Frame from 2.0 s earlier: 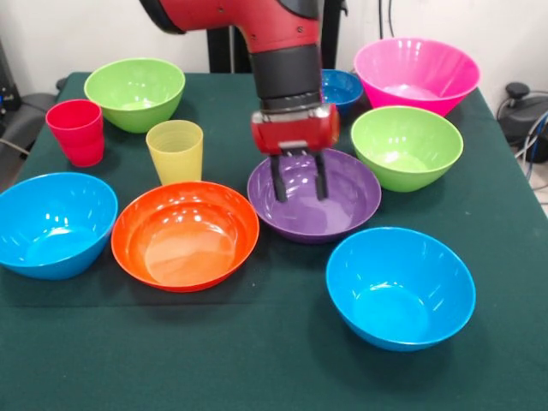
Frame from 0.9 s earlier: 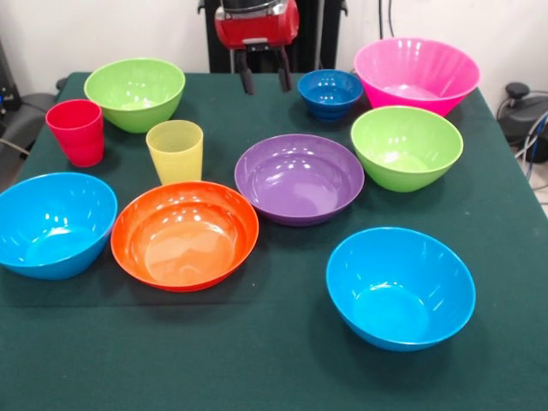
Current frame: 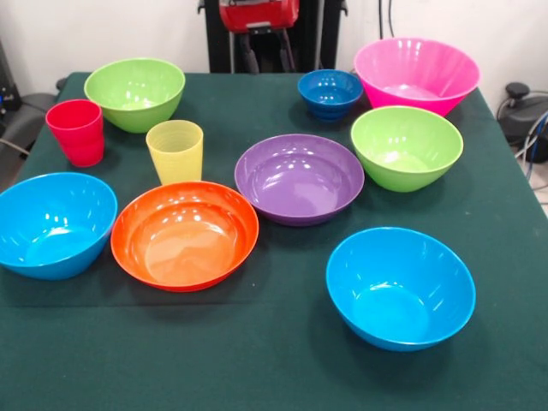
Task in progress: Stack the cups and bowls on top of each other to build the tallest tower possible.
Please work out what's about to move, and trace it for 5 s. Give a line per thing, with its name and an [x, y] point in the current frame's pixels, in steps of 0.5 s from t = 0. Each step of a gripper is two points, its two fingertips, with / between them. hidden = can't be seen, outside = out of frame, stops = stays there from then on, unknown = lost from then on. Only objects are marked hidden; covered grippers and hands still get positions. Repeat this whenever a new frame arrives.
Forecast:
gripper: [286, 69]/[261, 71] [279, 37]/[255, 40] [292, 32]/[268, 36] [299, 34]/[275, 40] [311, 41]/[286, 48] [320, 42]/[296, 48] [315, 41]/[292, 46] [295, 43]/[272, 46] [286, 54]/[262, 55] [288, 63]/[265, 63] [285, 66]/[262, 66]

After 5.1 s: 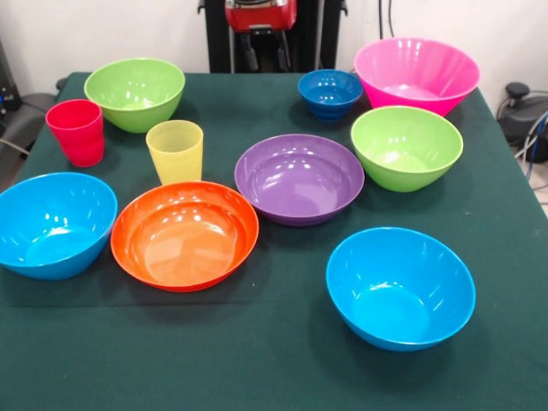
gripper: [284, 67]/[260, 68] [286, 70]/[263, 71] [294, 73]/[269, 74] [305, 76]/[281, 78] [316, 78]/[292, 82] [323, 79]/[299, 82] [324, 79]/[300, 82] [329, 78]/[305, 82] [328, 77]/[304, 80] [326, 76]/[302, 80] [322, 77]/[299, 80]

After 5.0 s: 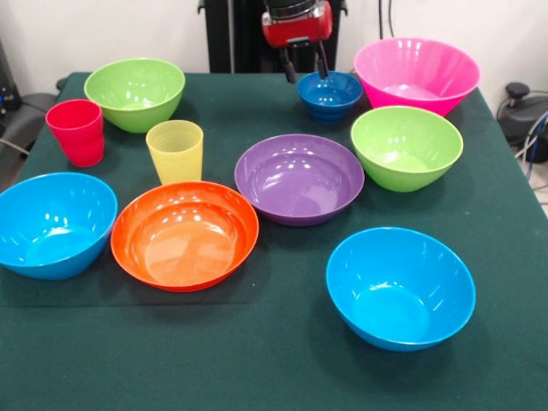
small dark blue bowl: [330, 95] [330, 95] [330, 95] [330, 95] [330, 95] [330, 95] [330, 95] [330, 95] [330, 95] [331, 94] [340, 88]
large pink bowl: [416, 79] [416, 79] [416, 79] [416, 79] [416, 79] [416, 79] [416, 79] [416, 79] [416, 79] [418, 78] [432, 74]
gripper: [323, 77]/[299, 80] [322, 75]/[298, 78] [322, 73]/[298, 75] [321, 70]/[297, 72] [316, 69]/[293, 70] [312, 74]/[289, 74] [307, 78]/[284, 77] [307, 78]/[284, 77] [318, 80]/[296, 79] [320, 79]/[308, 78] [314, 79]/[314, 79]

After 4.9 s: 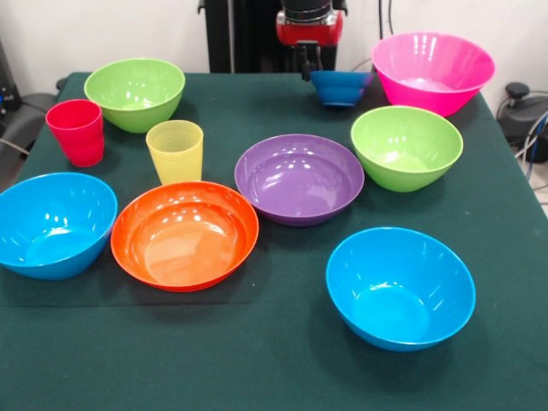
small dark blue bowl: [340, 87] [338, 88] [332, 89] [327, 89] [322, 91] [319, 92] [317, 92] [306, 92] [297, 92] [294, 93] [288, 98]
gripper: [314, 79]/[314, 79] [312, 79]/[312, 79] [307, 79]/[307, 79] [300, 79]/[300, 79] [295, 79]/[295, 79] [293, 79]/[293, 79] [290, 79]/[290, 79] [280, 78]/[280, 78] [273, 77]/[273, 77] [269, 78]/[269, 78] [261, 88]/[261, 88]

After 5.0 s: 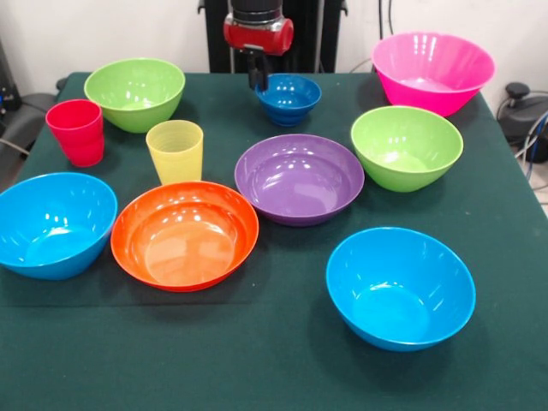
small dark blue bowl: [288, 98] [283, 102] [281, 104] [276, 104] [269, 104] [266, 104] [265, 104] [265, 105] stops
gripper: [260, 89]/[260, 89] [255, 94]/[255, 94] [253, 96]/[253, 96] [248, 94]/[248, 94] [239, 93]/[239, 93] [239, 93]/[239, 93] [238, 94]/[238, 94] [237, 96]/[237, 96] stops

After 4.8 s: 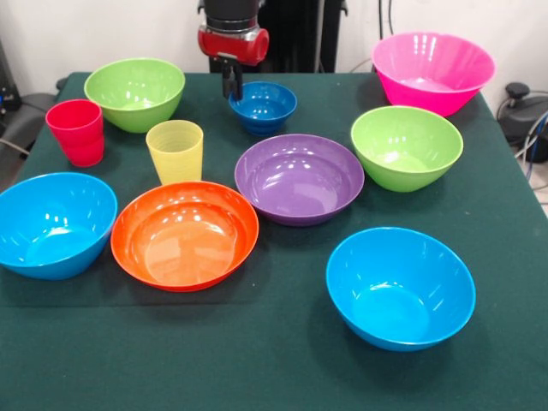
gripper: [235, 98]/[235, 98] [233, 99]/[233, 99] [231, 100]/[227, 99] [234, 105]/[213, 99] [228, 105]/[206, 99] [207, 93]/[185, 87] [196, 77]/[174, 72] [197, 70]/[174, 65] [203, 66]/[180, 61] [206, 62]/[184, 57] [206, 61]/[183, 57]

